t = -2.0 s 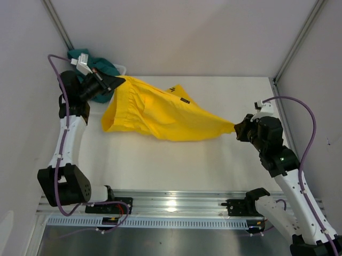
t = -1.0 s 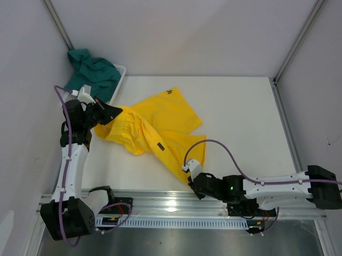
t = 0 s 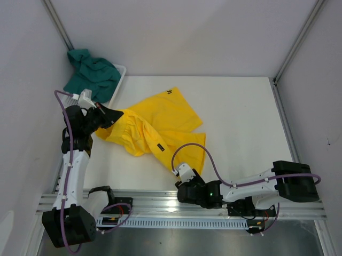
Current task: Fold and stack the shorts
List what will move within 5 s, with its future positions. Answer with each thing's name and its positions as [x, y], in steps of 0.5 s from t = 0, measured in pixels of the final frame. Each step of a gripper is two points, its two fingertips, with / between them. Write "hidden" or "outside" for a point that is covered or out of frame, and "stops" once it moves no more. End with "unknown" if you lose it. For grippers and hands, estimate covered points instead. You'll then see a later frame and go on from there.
yellow shorts: [157, 130] [157, 130] [153, 123] [148, 116] [157, 123] [165, 109] [181, 51] [185, 93] [189, 122] [189, 125] [187, 124]
robot's left gripper: [122, 112]/[122, 112] [122, 113]/[122, 113] [123, 112]/[123, 112] [113, 86]/[113, 86] [91, 78]/[91, 78] [113, 51]/[113, 51] [120, 2]/[120, 2] [151, 96]/[151, 96] [156, 142]/[156, 142] [160, 152]/[160, 152] [165, 155]/[165, 155]
robot's right gripper: [184, 188]/[193, 180] [188, 184]/[191, 181] [192, 167]/[192, 167] [212, 114]/[212, 114] [267, 85]/[267, 85] [244, 56]/[244, 56] [275, 10]/[275, 10] [241, 94]/[241, 94] [251, 114]/[251, 114] [249, 109]/[249, 109] [245, 97]/[245, 97]

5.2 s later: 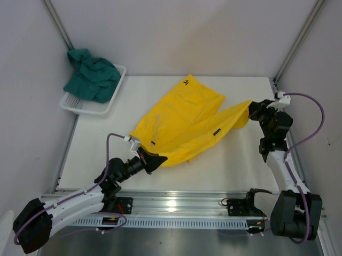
yellow shorts: [186, 123] [192, 132] [194, 137] [194, 137] [194, 137] [194, 137] [196, 138] [206, 135] stops
robot's left gripper: [167, 157]/[167, 157] [176, 172]/[178, 189] [164, 152]/[175, 162] [142, 142]/[157, 140] [135, 146]/[149, 141] [137, 147]/[150, 141] [135, 147]/[148, 140] [136, 140]/[148, 133] [146, 129]/[153, 123] stops
robot's right gripper: [251, 101]/[251, 101] [268, 114]/[280, 122] [250, 98]/[264, 108] [214, 94]/[222, 99] [210, 100]/[219, 104] [211, 97]/[217, 99] [220, 104]/[220, 104] [231, 103]/[231, 103] [228, 103]/[228, 103] stops

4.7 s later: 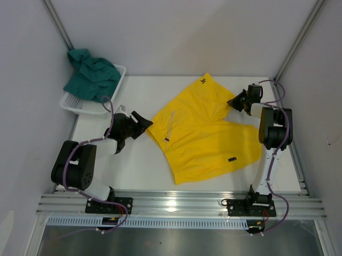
yellow shorts: [205, 134] [205, 134] [202, 133] [201, 129] [201, 126] [193, 120] [190, 118] stops
robot's left gripper: [145, 130]/[152, 123] [149, 130]/[155, 124] [154, 122]/[154, 122] [149, 122]/[149, 122] [150, 118]/[150, 118] [142, 100]/[147, 94] [136, 121]/[145, 110] [138, 141]/[150, 131] [144, 160]/[155, 149] [149, 157]/[158, 145] [151, 154]/[157, 143]
robot's right gripper: [228, 103]/[228, 103] [228, 103]/[228, 103] [228, 103]/[228, 103] [235, 97]/[235, 97] [235, 97]/[238, 102] [239, 96]/[247, 107] [242, 115]/[252, 128] [242, 139]/[252, 154] [238, 148]/[245, 164] [242, 145]/[245, 158] [246, 147]/[247, 152]

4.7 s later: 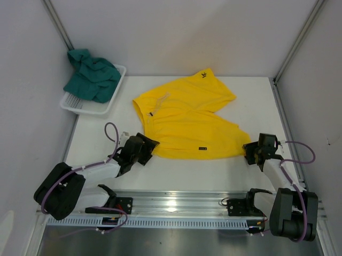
yellow shorts: [190, 118] [190, 117] [191, 115] [187, 113] [181, 116] [178, 120] [178, 120] [178, 117] [178, 116] [179, 118] [185, 120]
robot's left gripper: [151, 155]/[158, 143] [150, 152]/[154, 144] [149, 144]/[149, 144] [142, 137]/[142, 137] [135, 145]/[135, 145] [133, 148]/[133, 148] [132, 149]/[132, 149] [133, 137]/[133, 137] [133, 142]/[133, 142] [133, 148]/[133, 148] [142, 153]/[142, 153]
robot's right gripper: [244, 147]/[246, 155] [247, 150]/[247, 150] [247, 147]/[247, 147] [247, 138]/[247, 138] [235, 142]/[237, 143] [224, 146]/[231, 155] [231, 148]/[231, 148] [238, 126]/[238, 126] [234, 138]/[234, 138] [236, 144]/[236, 144] [250, 129]/[250, 129]

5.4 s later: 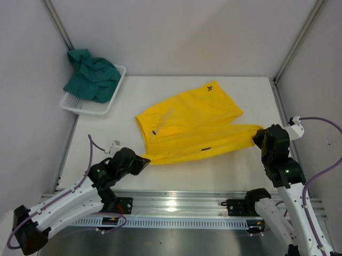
yellow shorts: [193, 127] [194, 119] [190, 116] [185, 110] [183, 106] stops
robot's left gripper: [148, 160]/[148, 160] [136, 133]/[136, 133] [131, 119]/[131, 119] [130, 106]/[130, 106] [130, 102]/[135, 87] [124, 101]/[134, 87] [134, 104]/[145, 92] [138, 104]/[149, 93] [138, 103]/[149, 92] [134, 104]/[146, 93] [132, 121]/[144, 111]
robot's right gripper: [260, 131]/[260, 131] [250, 111]/[250, 111] [237, 88]/[237, 88] [226, 82]/[226, 82] [217, 70]/[228, 79] [218, 80]/[221, 84] [194, 100]/[194, 101] [202, 117]/[203, 118] [223, 112]/[224, 115] [211, 100]/[219, 108] [173, 100]/[179, 103]

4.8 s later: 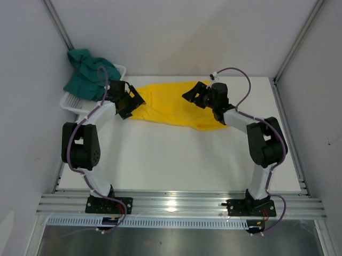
yellow shorts: [183, 105] [183, 105] [191, 108] [201, 116] [209, 123] stops
robot's left gripper: [133, 114]/[145, 104] [130, 125]/[142, 114] [131, 126]/[143, 115] [133, 135]/[145, 125] stops
robot's right gripper: [183, 96]/[191, 100] [163, 105]/[170, 108] [179, 114]/[186, 117] [184, 127]/[197, 129] [175, 127]/[180, 126] [158, 139]/[159, 139] [161, 146]/[162, 146] [151, 117]/[152, 117] [153, 120]/[154, 121] [153, 110]/[160, 111] [164, 137]/[176, 130]

